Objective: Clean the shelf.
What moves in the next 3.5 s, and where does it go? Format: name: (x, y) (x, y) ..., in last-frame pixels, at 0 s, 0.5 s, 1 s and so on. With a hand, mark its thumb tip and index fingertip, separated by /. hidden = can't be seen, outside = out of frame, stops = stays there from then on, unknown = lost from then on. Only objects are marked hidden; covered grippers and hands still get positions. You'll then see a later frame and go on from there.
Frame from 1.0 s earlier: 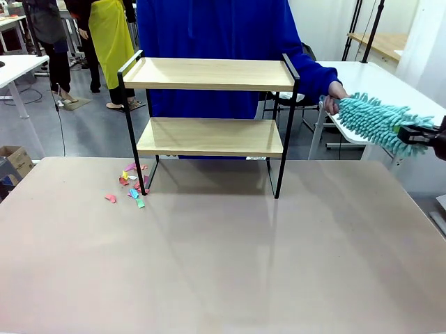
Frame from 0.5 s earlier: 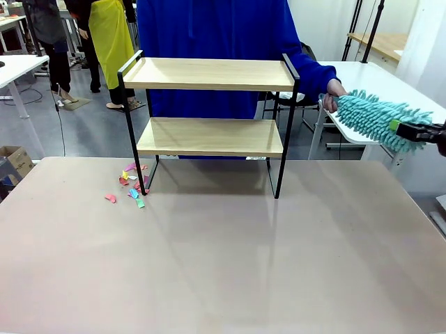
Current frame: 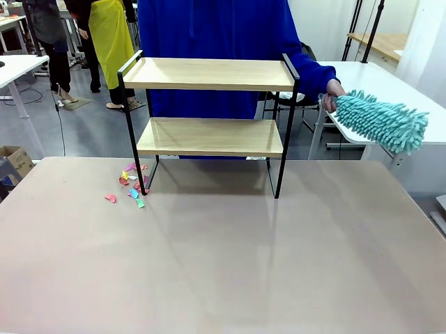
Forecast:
turquoise microfiber duster: (378, 120) (380, 119) (382, 119) (379, 119) (333, 124) (272, 136) hidden hidden
human hand: (323, 104)/(331, 111) (326, 105)/(334, 112) (329, 106)/(335, 113) (326, 109)/(333, 116) (298, 112)/(305, 118) (264, 113)/(272, 119) outside outside

